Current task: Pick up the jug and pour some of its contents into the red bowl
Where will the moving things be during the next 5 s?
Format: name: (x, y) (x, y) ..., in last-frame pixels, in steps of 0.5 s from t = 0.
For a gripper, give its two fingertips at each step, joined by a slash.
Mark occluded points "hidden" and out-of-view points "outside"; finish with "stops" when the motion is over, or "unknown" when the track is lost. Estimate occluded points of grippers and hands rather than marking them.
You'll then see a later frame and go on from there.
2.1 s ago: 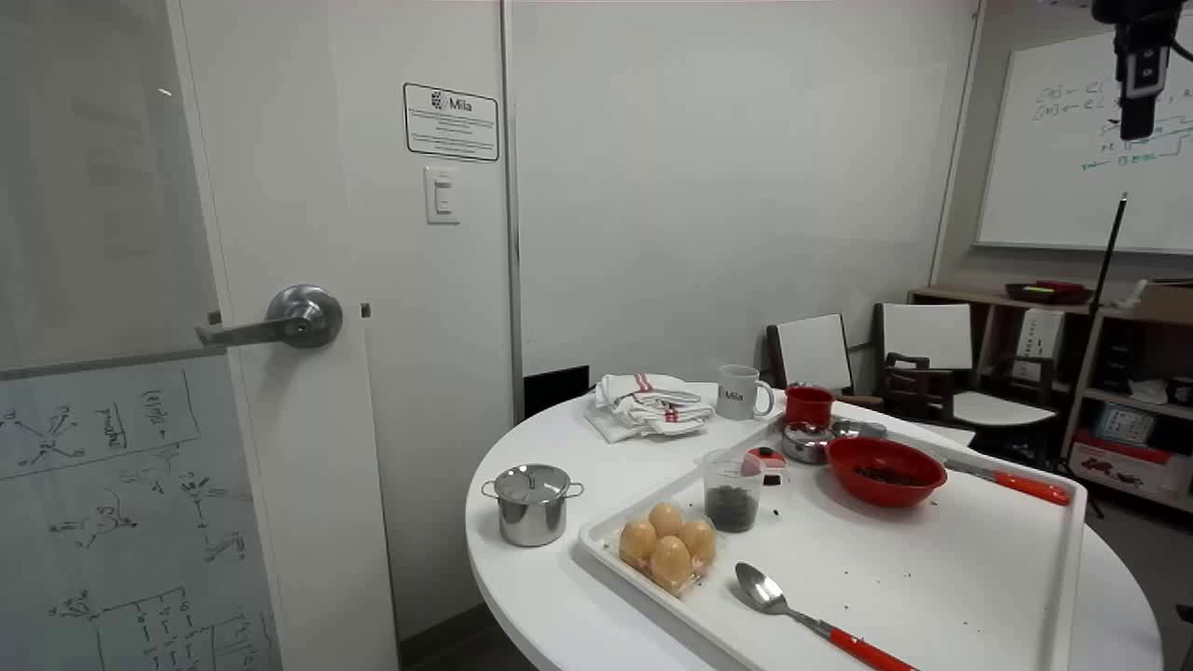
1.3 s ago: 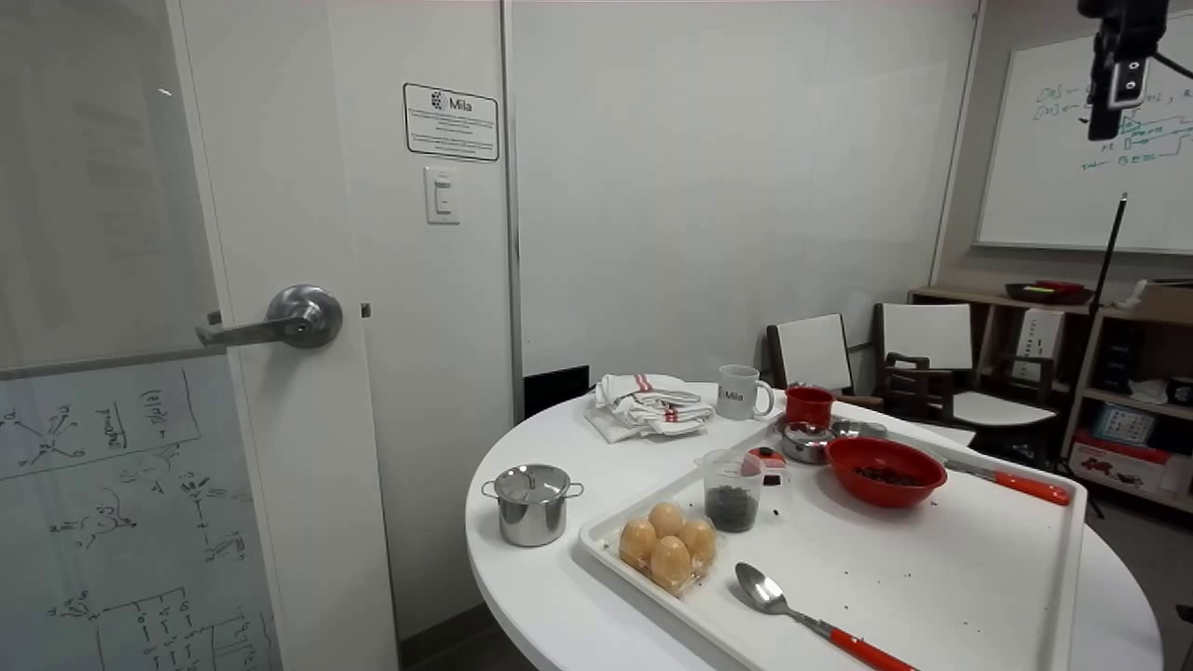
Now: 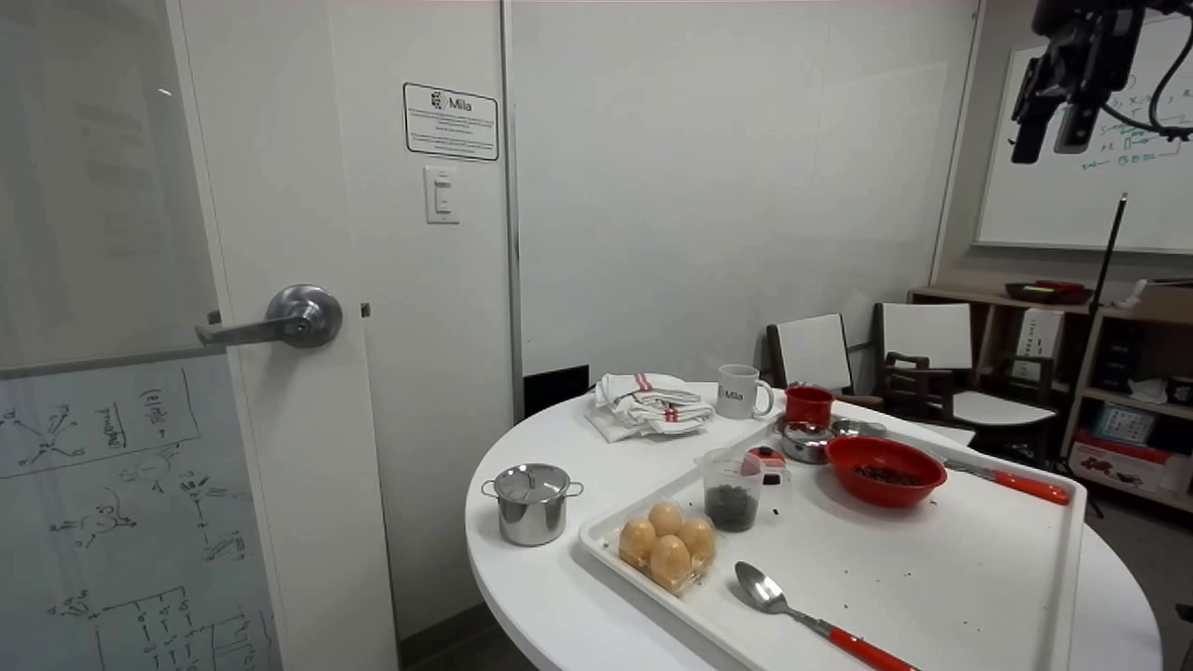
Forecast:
gripper: (1021, 163)/(1062, 155) (939, 196)/(986, 199) (895, 244)/(937, 253) (886, 276)/(928, 286) (854, 317)/(906, 329) (827, 353)/(870, 370) (825, 380)/(865, 395) (812, 403)/(849, 421) (784, 400)/(800, 426) (786, 398)/(801, 424) (748, 401)/(767, 435)

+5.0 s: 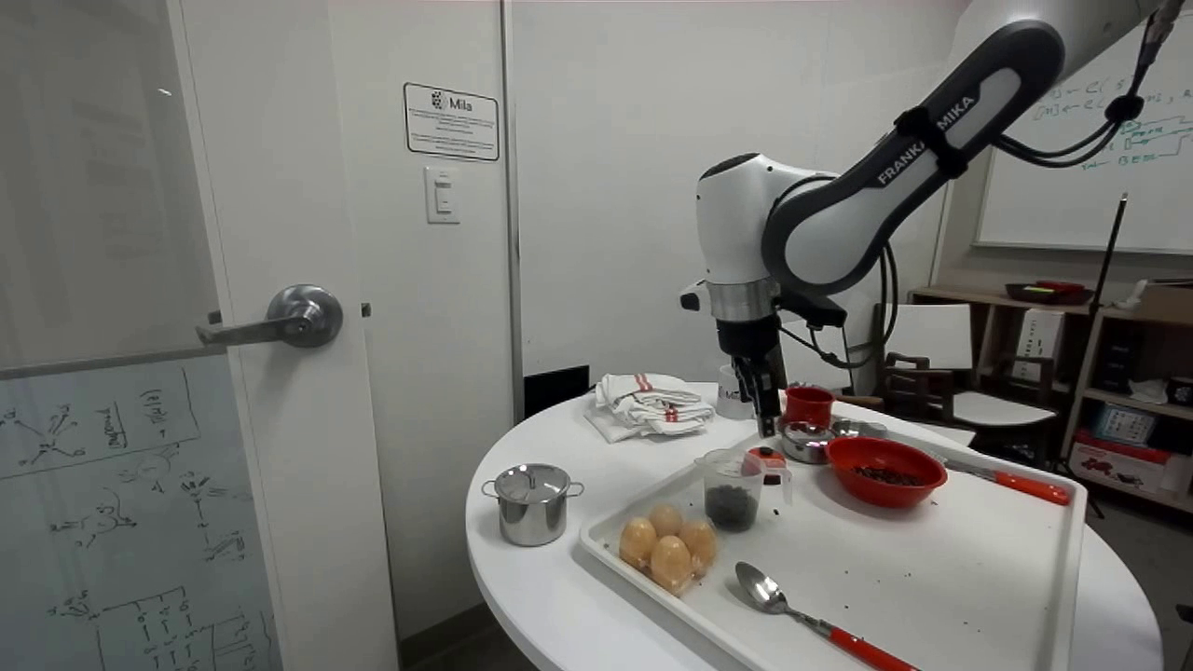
clear plastic measuring jug: (734, 490) (734, 490) (734, 490) (734, 490) (734, 490) (734, 491) (733, 491) (734, 477) (722, 437) (722, 414) (731, 409)
gripper: (748, 401)/(767, 435) (739, 413)/(766, 446) (740, 431)/(774, 461) (751, 446)/(786, 474) (764, 456)/(799, 483) (776, 473)/(792, 486) (778, 475)/(787, 483) (787, 466)/(796, 473) (767, 419)/(775, 424) (774, 396)/(777, 400) (779, 396)/(780, 401)

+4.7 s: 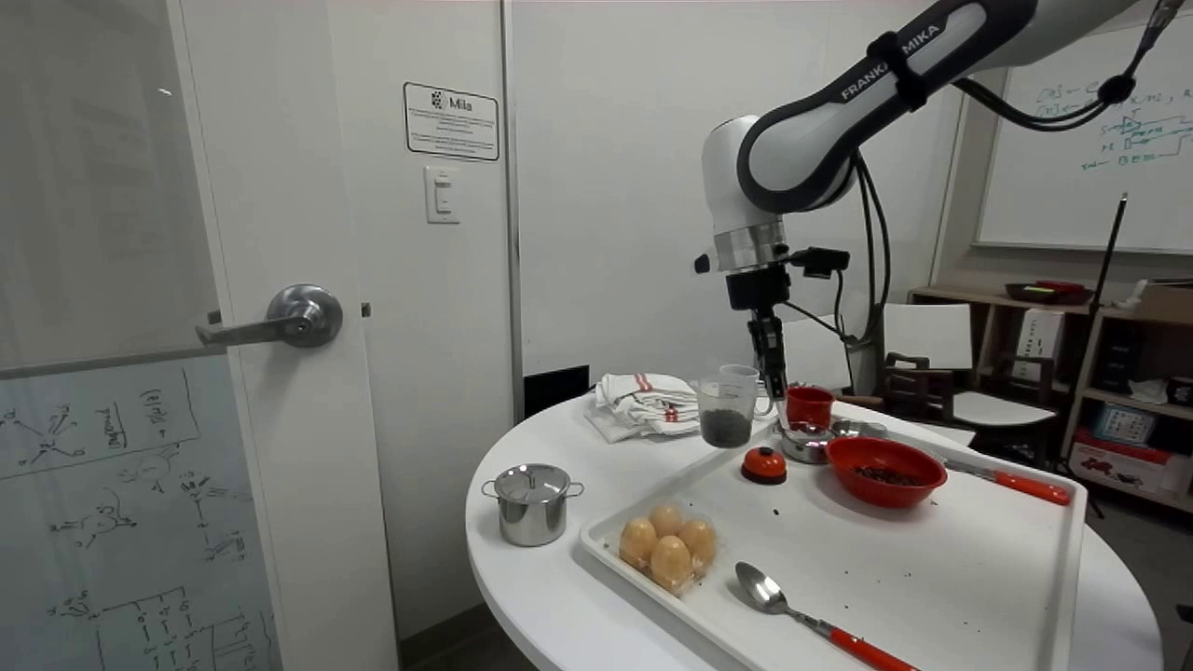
clear plastic measuring jug: (727, 410) (734, 408) (757, 420) (781, 432) (793, 439) (793, 440) (797, 440) (815, 426) (863, 433) (905, 437) (925, 436)
gripper: (776, 395)/(779, 400) (783, 395)/(780, 399) (801, 403)/(792, 406) (831, 425)/(818, 427) (826, 427)/(811, 428) (804, 423)/(784, 421) (807, 424)/(787, 419) (816, 395)/(797, 388) (856, 393)/(838, 386) (925, 402)/(904, 393) (952, 400)/(929, 390)

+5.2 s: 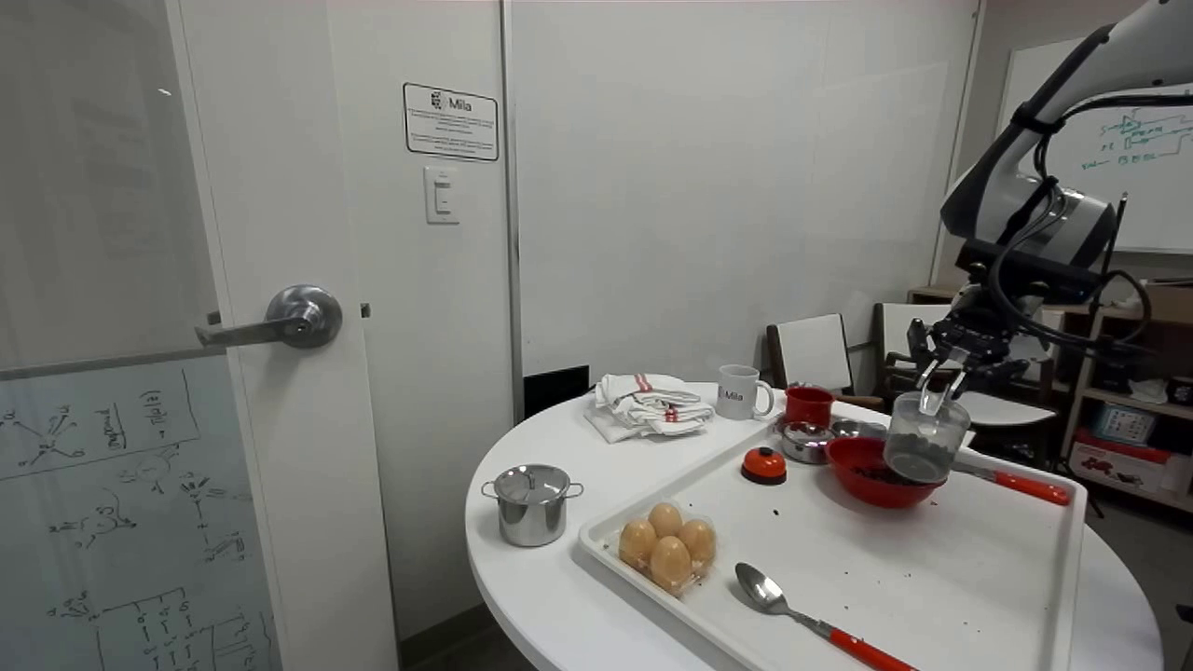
clear plastic measuring jug: (925, 436) (907, 423) (902, 386) (912, 377) (912, 367) (910, 355) (913, 345) (895, 357) (875, 369) (866, 383) (880, 407)
gripper: (952, 400)/(929, 390) (933, 387)/(912, 378) (926, 345)/(904, 338) (939, 332)/(917, 327) (932, 321)/(910, 317) (930, 308)/(908, 305) (933, 299)/(911, 297) (921, 304)/(900, 301) (889, 328)/(869, 325) (881, 338)/(861, 334) (901, 362)/(878, 357)

